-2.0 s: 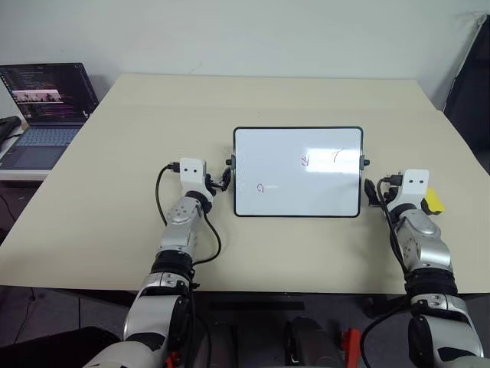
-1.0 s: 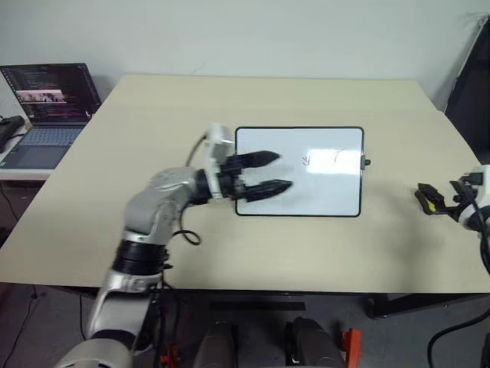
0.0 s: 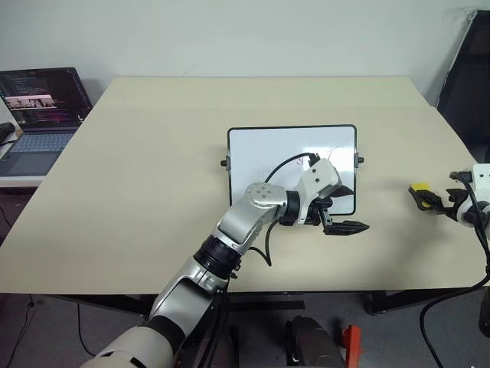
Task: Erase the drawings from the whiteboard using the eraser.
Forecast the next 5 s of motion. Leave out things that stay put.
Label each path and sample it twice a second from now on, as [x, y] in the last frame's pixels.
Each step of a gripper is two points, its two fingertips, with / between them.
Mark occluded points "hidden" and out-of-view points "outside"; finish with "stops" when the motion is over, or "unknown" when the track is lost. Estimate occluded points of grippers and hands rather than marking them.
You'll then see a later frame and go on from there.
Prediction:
yellow and black eraser: [423, 197] [423, 197] [423, 197] [423, 197] [414, 116] [296, 155] [276, 169] [269, 169] [263, 188] [267, 193] [277, 170]
left gripper: [354, 192]/[370, 227] [349, 192]/[364, 225] [346, 193]/[361, 226] [343, 194]/[358, 227] [281, 169]/[296, 199] [220, 182]/[237, 210] [205, 192]/[222, 221] [206, 192]/[223, 221] [208, 195]/[225, 223] [213, 191]/[229, 220] [216, 184]/[232, 213]
right gripper: [416, 191]/[446, 189] [410, 185]/[439, 183] [412, 188]/[434, 187] [413, 191]/[430, 189] [402, 111]/[423, 101] [284, 156]/[297, 141] [266, 173]/[276, 158] [261, 174]/[270, 159] [258, 193]/[263, 179] [261, 198]/[264, 184] [272, 174]/[276, 160]

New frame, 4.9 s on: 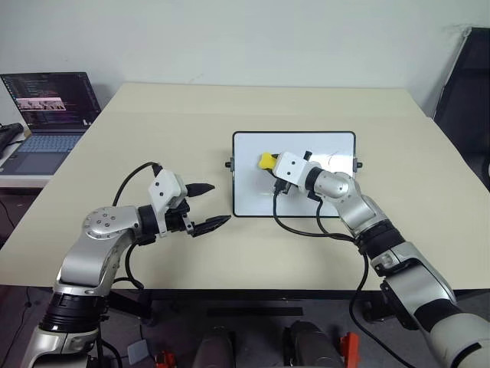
yellow and black eraser: [273, 165] [296, 189] [370, 169] [371, 184] [378, 193] [394, 186] [388, 165] [367, 158] [330, 152] [303, 160] [307, 159]
left gripper: [215, 187]/[231, 216] [217, 174]/[234, 202] [221, 157]/[237, 190] [227, 158]/[241, 191] [229, 160]/[243, 194] [228, 159]/[242, 191] [227, 159]/[241, 190] [227, 159]/[241, 190] [230, 161]/[244, 193] stops
right gripper: [266, 169]/[272, 155] [297, 194]/[293, 180] [358, 173]/[369, 157] [360, 188]/[368, 173] [367, 196]/[376, 181] [382, 189]/[393, 175] [377, 167]/[388, 154] [356, 162]/[368, 148] [319, 154]/[332, 141] [294, 162]/[304, 150] [299, 161]/[310, 150]

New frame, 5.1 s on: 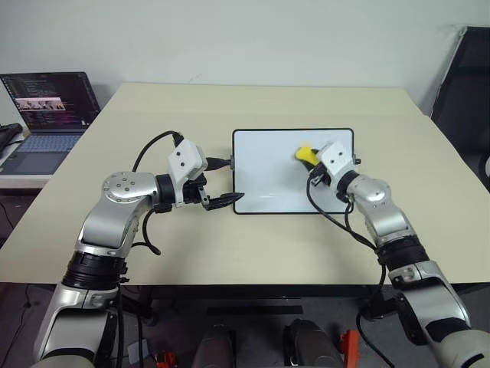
yellow and black eraser: [309, 158] [305, 171] [309, 199] [392, 163] [411, 163] [413, 158] [409, 154] [385, 146] [358, 147] [338, 146] [318, 177]
left gripper: [231, 162]/[245, 194] [230, 163]/[245, 193] [230, 159]/[245, 189] [228, 152]/[243, 182] [229, 150]/[244, 182] [228, 149]/[244, 180] [228, 148]/[244, 179] [228, 143]/[244, 174] [240, 133]/[256, 168] [235, 145]/[251, 177] [229, 145]/[246, 176]
right gripper: [302, 160]/[312, 149] [298, 174]/[308, 163] [300, 202]/[306, 189] [380, 163]/[394, 151] [398, 163]/[412, 150] [400, 159]/[414, 146] [396, 155]/[411, 142] [373, 147]/[387, 134] [346, 147]/[360, 136] [328, 146]/[342, 137] [309, 179]/[320, 168]

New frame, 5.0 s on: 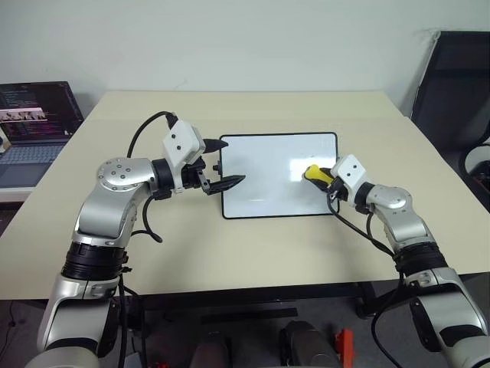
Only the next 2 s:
yellow and black eraser: [318, 177] [322, 144] [345, 156] [420, 182] [434, 194]
left gripper: [229, 145]/[246, 176] [231, 146]/[248, 177] [236, 147]/[253, 179] [300, 175]/[313, 211] [311, 181]/[323, 218]
right gripper: [309, 179]/[320, 168] [314, 146]/[326, 136] [335, 154]/[351, 146] [410, 177]/[428, 174] [424, 188]/[442, 186]

